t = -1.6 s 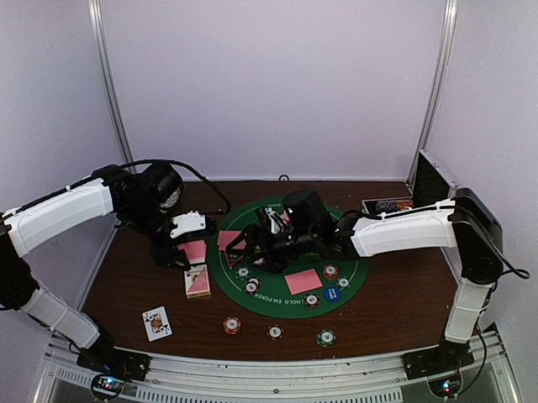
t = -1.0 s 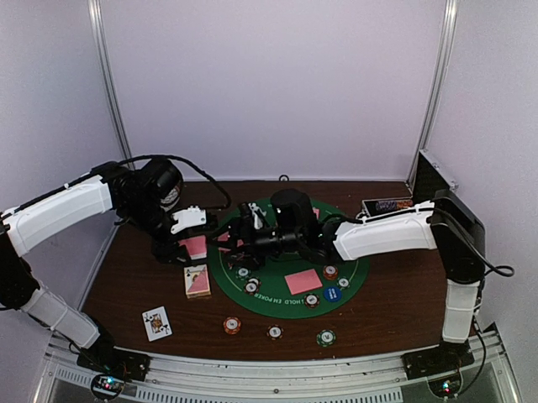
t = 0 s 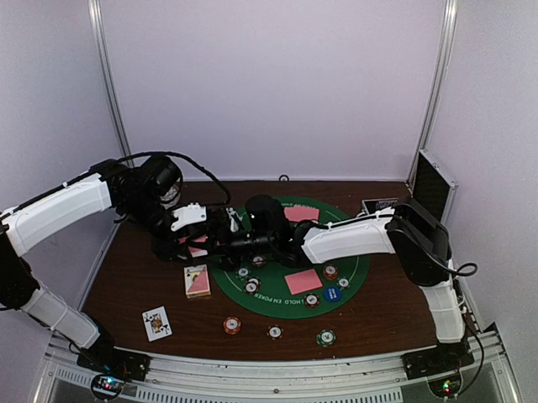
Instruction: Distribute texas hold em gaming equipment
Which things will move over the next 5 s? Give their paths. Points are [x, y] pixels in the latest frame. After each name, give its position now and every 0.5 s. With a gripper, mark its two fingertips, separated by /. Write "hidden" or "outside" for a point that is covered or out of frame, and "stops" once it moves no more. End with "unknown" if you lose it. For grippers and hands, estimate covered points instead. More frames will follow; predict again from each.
red-backed playing card: [194, 243] [198, 243] [201, 244] [205, 244] [221, 242] [270, 255] [305, 271] [306, 279] [304, 283] stops
robot's right gripper: [187, 243]/[199, 259] [200, 242]/[208, 254] [205, 242]/[209, 249] [210, 245]/[211, 247] [226, 241]/[226, 241] [277, 250]/[277, 250] [312, 271]/[312, 271] [311, 275]/[315, 278] [315, 262]/[327, 268] [292, 258]/[308, 264] [232, 241]/[249, 254]

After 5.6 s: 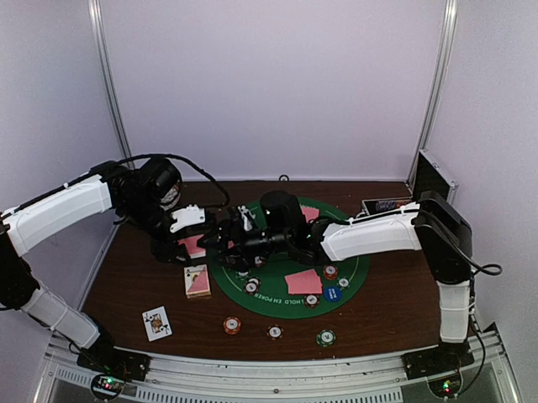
red-backed black six card: [192, 244] [192, 244] [192, 244] [197, 245] [201, 245] [203, 244] [225, 234] [249, 224] [273, 213] [277, 225] [268, 236]
robot's right gripper: [198, 244]/[211, 261] [190, 245]/[202, 261] [187, 242]/[198, 258] [196, 242]/[206, 256] [202, 239]/[212, 252] [207, 236]/[211, 243] [212, 239]/[212, 239] [242, 225]/[242, 225] [274, 206]/[274, 206] [275, 217]/[275, 217] [267, 234]/[267, 234]

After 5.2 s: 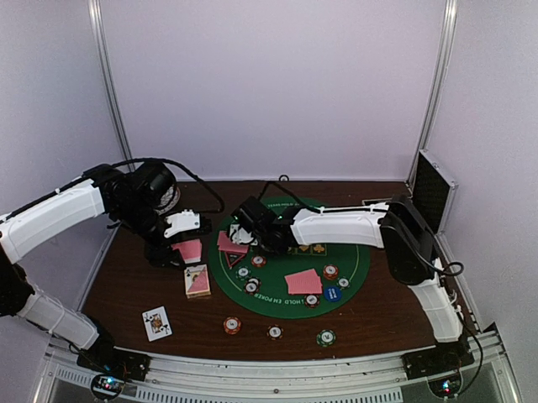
robot's right gripper: [266, 234]/[266, 234] [268, 245]/[268, 240] [268, 251]/[272, 224] [271, 202]/[289, 177] [279, 169]/[313, 162] [255, 226]/[281, 237] [219, 231]/[237, 250] [203, 243]/[218, 261] [193, 245]/[208, 263] [179, 242]/[192, 260] [181, 247]/[192, 263]

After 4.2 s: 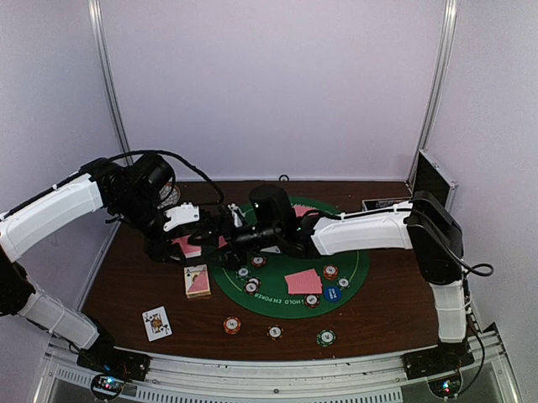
red-backed black number card: [187, 243] [187, 244] [191, 245] [197, 245] [200, 244] [210, 239] [261, 220] [285, 222] [279, 239] hidden [276, 261]
robot's right gripper: [188, 242]/[203, 261] [178, 243]/[190, 262] [184, 247]/[195, 262] [197, 244]/[208, 257] [203, 238]/[209, 246] [219, 234]/[219, 234] [266, 205]/[266, 205] [295, 217]/[295, 217] [286, 230]/[286, 230] [279, 234]/[279, 234] [280, 248]/[282, 242]

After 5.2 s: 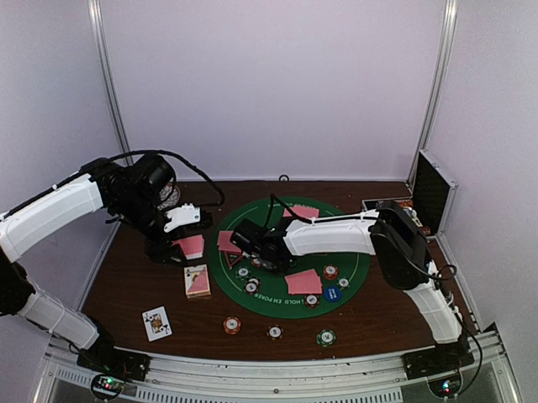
red-backed black number card: [276, 261] [278, 257] [280, 254] [282, 250] [286, 256] [286, 253] [284, 245] stops
robot's right gripper: [280, 261]/[285, 244] [287, 259]/[294, 242] [291, 254]/[298, 238] [284, 251]/[294, 235] [285, 262]/[297, 246] [285, 257]/[297, 242] [283, 251]/[296, 238] [260, 209]/[289, 202] [231, 235]/[257, 247] [201, 249]/[225, 268] [188, 246]/[209, 267]

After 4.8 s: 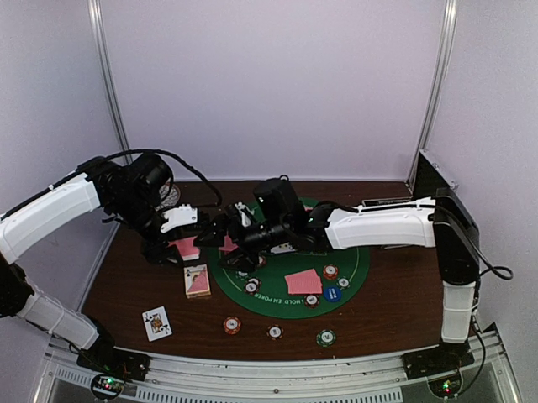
red-backed playing card: [185, 246] [184, 245] [184, 245] [184, 245] [190, 245] [195, 245] [198, 244] [207, 236] [276, 216] [302, 216] [296, 232]
robot's right gripper: [194, 245]/[216, 265] [183, 245]/[203, 266] [177, 243]/[193, 265] [177, 243]/[190, 264] [186, 240]/[195, 258] [195, 236]/[204, 253] [199, 239]/[204, 248] [213, 228]/[213, 228] [275, 212]/[275, 212] [315, 214]/[315, 214] [298, 218]/[298, 218]

